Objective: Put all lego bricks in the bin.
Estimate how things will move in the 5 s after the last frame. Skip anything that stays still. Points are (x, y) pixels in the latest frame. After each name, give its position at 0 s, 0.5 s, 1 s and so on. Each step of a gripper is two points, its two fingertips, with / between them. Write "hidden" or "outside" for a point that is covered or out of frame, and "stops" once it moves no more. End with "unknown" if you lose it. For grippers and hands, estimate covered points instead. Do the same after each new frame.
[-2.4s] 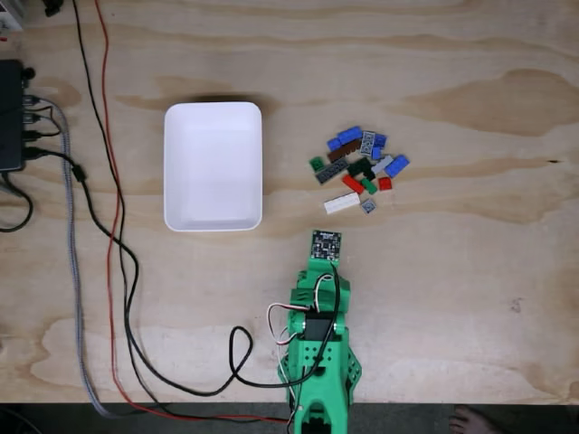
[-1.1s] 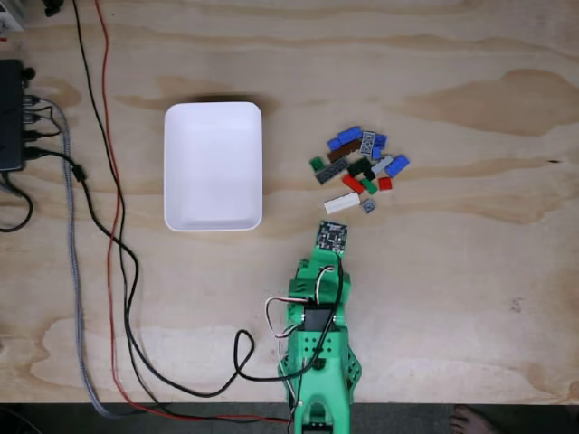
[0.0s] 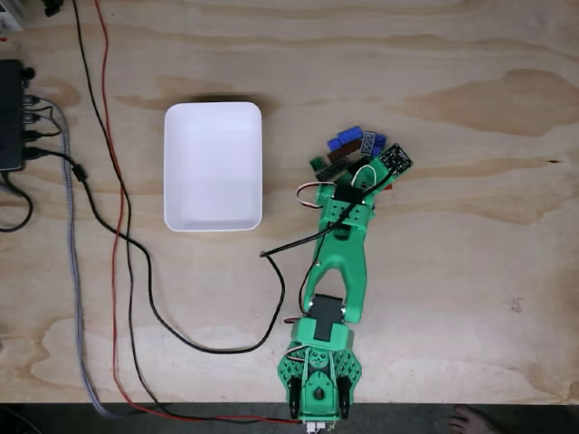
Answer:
long dark gray brick: (331, 170) (331, 170) hidden hidden hidden hidden hidden hidden (245, 146) stops
small green brick: (317, 164) (317, 164) hidden hidden (275, 218) hidden (283, 227) hidden hidden hidden hidden
small blue brick: (334, 144) (334, 144) hidden hidden (325, 132) hidden (325, 132) stops
gripper: (351, 202)/(348, 197) (260, 169)/(255, 166) (271, 160)/(244, 141) (337, 181)/(317, 164) (340, 176)/(332, 167) (340, 175)/(336, 171) (223, 187)/(217, 185) (277, 171)/(252, 156) (315, 231)/(302, 225) (296, 229)/(281, 224) (295, 223)/(281, 219)

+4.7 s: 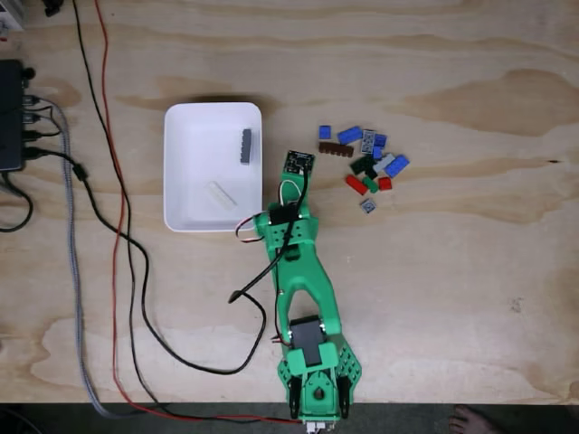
gripper: (296, 227)/(281, 222) (293, 225)/(279, 221) (300, 214)/(295, 213) (259, 168)/(254, 166) (281, 154)/(259, 136) (344, 161)/(339, 140) (345, 161)/(345, 159) (329, 151)/(320, 135) (337, 172)/(329, 160) (339, 170)/(336, 166) (258, 141)/(253, 138)

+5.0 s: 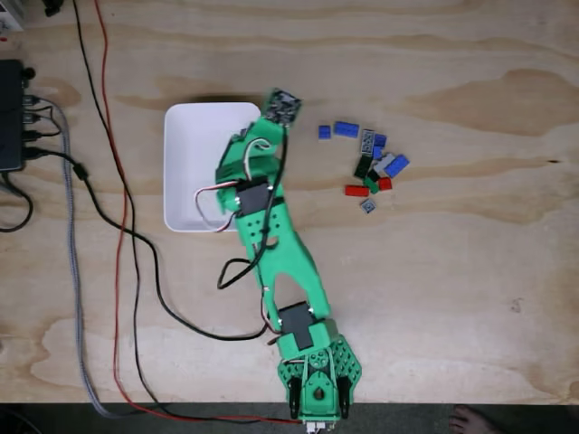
white brick: (220, 196) (224, 197) (229, 197) stops
small blue brick: (325, 132) hidden hidden hidden hidden hidden hidden hidden (204, 193) stops
dark green brick: (363, 166) (363, 166) (363, 166) (363, 166) (363, 166) (363, 166) hidden hidden hidden hidden (377, 163)
small blue brick: (380, 140) (380, 140) (380, 140) (380, 140) (380, 140) (380, 140) hidden hidden hidden hidden (384, 128)
small blue brick: (376, 153) (376, 153) (376, 153) (376, 153) (376, 153) (376, 153) hidden hidden hidden hidden (384, 140)
gripper: (248, 145)/(243, 142) (245, 147)/(216, 129) (342, 154)/(332, 144) (329, 143)/(314, 140) (332, 133)/(318, 132) (318, 127)/(313, 126) (222, 144)/(210, 145) (283, 136)/(261, 129) (372, 155)/(356, 147) (373, 164)/(355, 155) (392, 186)/(374, 174)

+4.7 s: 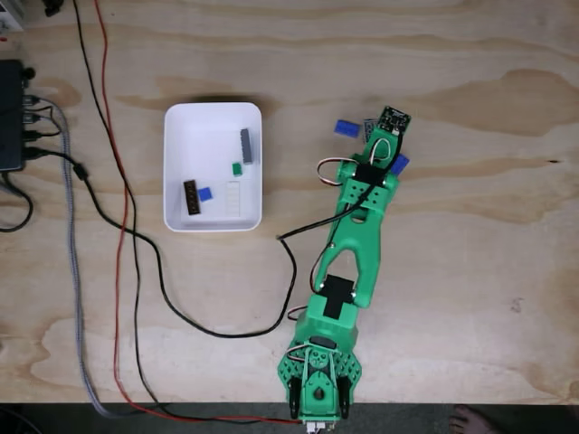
long red brick: hidden (356, 194) (356, 194) (356, 194) hidden hidden hidden hidden hidden (215, 188) (215, 188)
dark green brick: hidden (377, 163) (376, 161) hidden hidden (394, 164) stops
long blue brick: (396, 165) hidden hidden (414, 158) stops
gripper: (373, 181)/(354, 171) (395, 181)/(376, 169) (397, 180)/(378, 170) (388, 177)/(388, 177) (378, 205)/(354, 191) (363, 204)/(339, 189) (366, 203)/(349, 194) (370, 199)/(357, 192) (298, 160)/(285, 153) (245, 183)/(214, 168) (393, 232)/(382, 216)

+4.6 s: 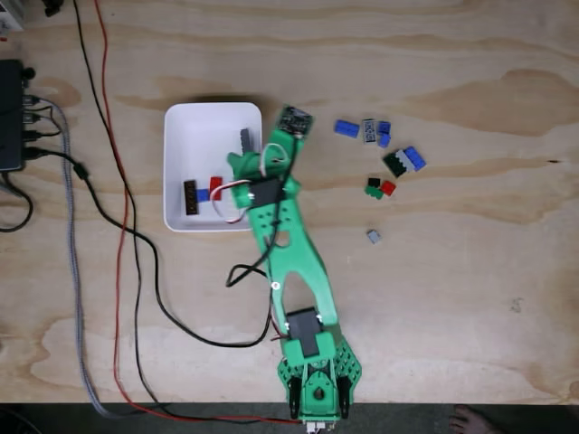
small gray brick: (374, 236) hidden hidden hidden hidden (202, 216) stops
green brick: (374, 193) (374, 193) (374, 193) (374, 193) (374, 193) (374, 193) hidden hidden hidden hidden (244, 204)
gripper: (287, 172)/(261, 154) (389, 237)/(379, 223) (385, 242)/(382, 236) (347, 177)/(343, 173) (230, 182)/(210, 175) (359, 200)/(339, 191) (396, 193)/(378, 184) (391, 194)/(382, 190) (296, 166)/(286, 162) (265, 170)/(239, 157) (401, 194)/(382, 183)

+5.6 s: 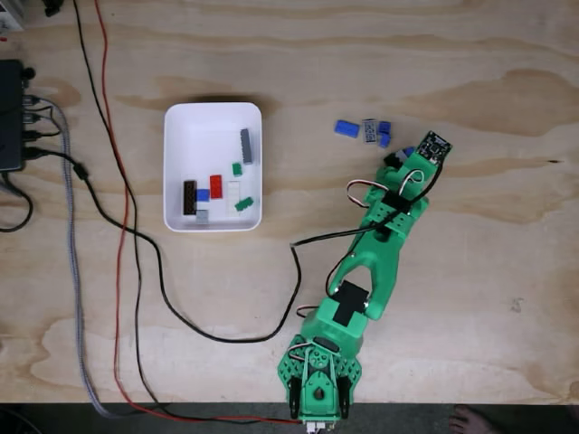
gripper: (409, 185)/(395, 174) (402, 185)/(383, 172) (401, 196)/(394, 192) (361, 166)/(357, 163) (222, 184)/(206, 181) (370, 192)/(349, 180) (403, 191)/(381, 182) (420, 187)/(401, 177) (414, 188)/(403, 183) (407, 187)/(404, 185) (275, 142)/(272, 141)

